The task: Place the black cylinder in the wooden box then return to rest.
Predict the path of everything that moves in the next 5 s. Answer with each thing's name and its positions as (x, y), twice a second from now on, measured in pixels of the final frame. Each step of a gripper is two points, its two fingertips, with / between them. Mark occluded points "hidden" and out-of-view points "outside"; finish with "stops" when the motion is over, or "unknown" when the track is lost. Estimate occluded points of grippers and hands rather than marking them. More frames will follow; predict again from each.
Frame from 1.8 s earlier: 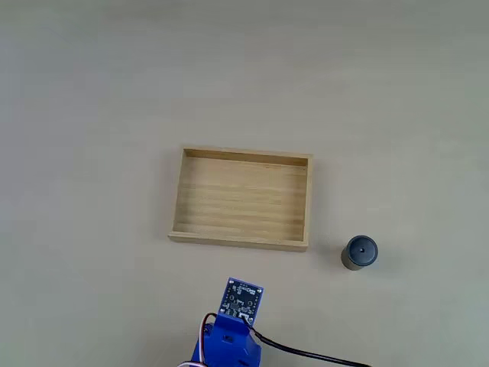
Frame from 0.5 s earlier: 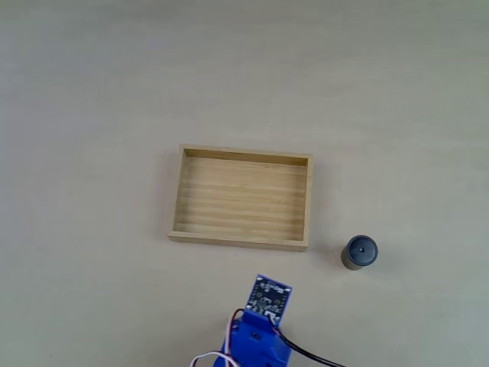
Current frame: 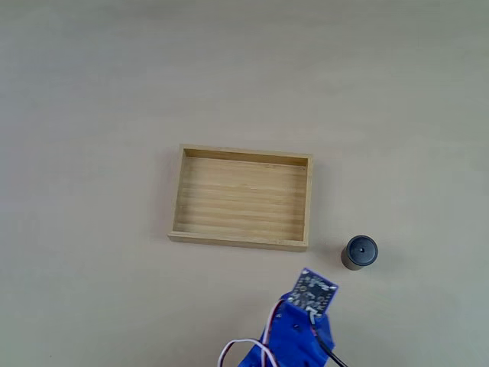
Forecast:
blue robot gripper: (298, 297)/(316, 306) (330, 271)/(357, 286) (340, 258)/(366, 274) (344, 248)/(370, 264) (347, 246)/(373, 262) (348, 245)/(373, 261) (350, 243)/(374, 258) (353, 241)/(376, 256) (356, 238)/(378, 253) (322, 217)/(346, 228) (279, 192)/(306, 199)

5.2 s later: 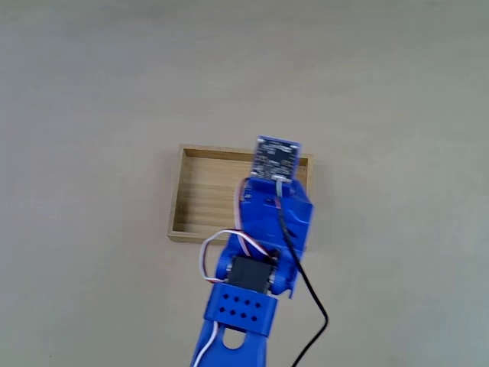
blue robot gripper: (262, 182)/(290, 187) (250, 186)/(277, 189) (238, 190)/(265, 192) (234, 192)/(260, 193) (235, 194)/(262, 194) (235, 194)/(263, 194) (233, 194)/(266, 191) (235, 193)/(270, 189) (230, 201)/(268, 198) (224, 239)/(259, 241) (224, 271)/(254, 274)

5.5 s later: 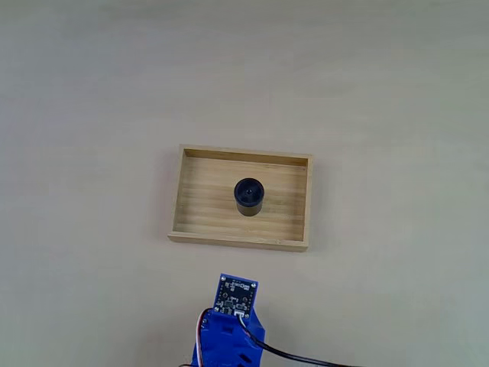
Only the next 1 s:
blue robot gripper: (224, 303)/(249, 307) (228, 319)/(238, 320) (231, 320)/(237, 322)

